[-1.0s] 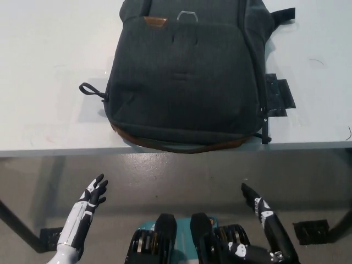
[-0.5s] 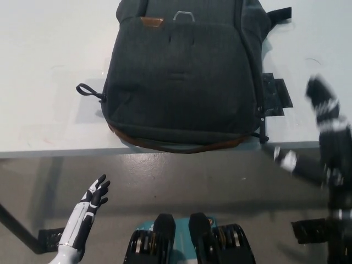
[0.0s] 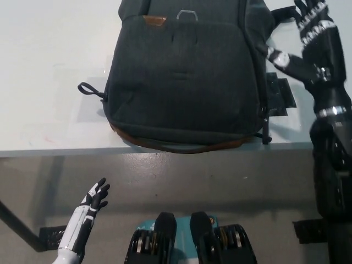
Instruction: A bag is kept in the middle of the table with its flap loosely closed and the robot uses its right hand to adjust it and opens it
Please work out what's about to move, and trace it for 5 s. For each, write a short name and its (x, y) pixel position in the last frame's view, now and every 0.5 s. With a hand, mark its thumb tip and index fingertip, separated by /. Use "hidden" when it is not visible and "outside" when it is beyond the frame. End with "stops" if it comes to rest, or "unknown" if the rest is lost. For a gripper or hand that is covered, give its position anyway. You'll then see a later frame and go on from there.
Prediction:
dark grey backpack with flap: (188, 75) (188, 75) (188, 75) (188, 75) (189, 75) (193, 77) (194, 88) (191, 108) (190, 116) stops
left robot hand: (107, 193)/(104, 179) (107, 194)/(104, 179) (107, 194)/(105, 180) (107, 193)/(105, 179) (107, 191)/(105, 177) (108, 192)/(105, 178) (108, 191)/(105, 176) (107, 182)/(105, 167) (107, 178)/(104, 164) stops
right robot hand: (257, 47)/(308, 0) (216, 45)/(249, 0) (213, 75)/(238, 25) (225, 72)/(248, 50) (238, 67)/(254, 51) (243, 99)/(257, 82) (238, 146)/(249, 119) (226, 216)/(233, 162) (245, 232)/(254, 171) (246, 219)/(272, 166) (238, 221)/(266, 171)

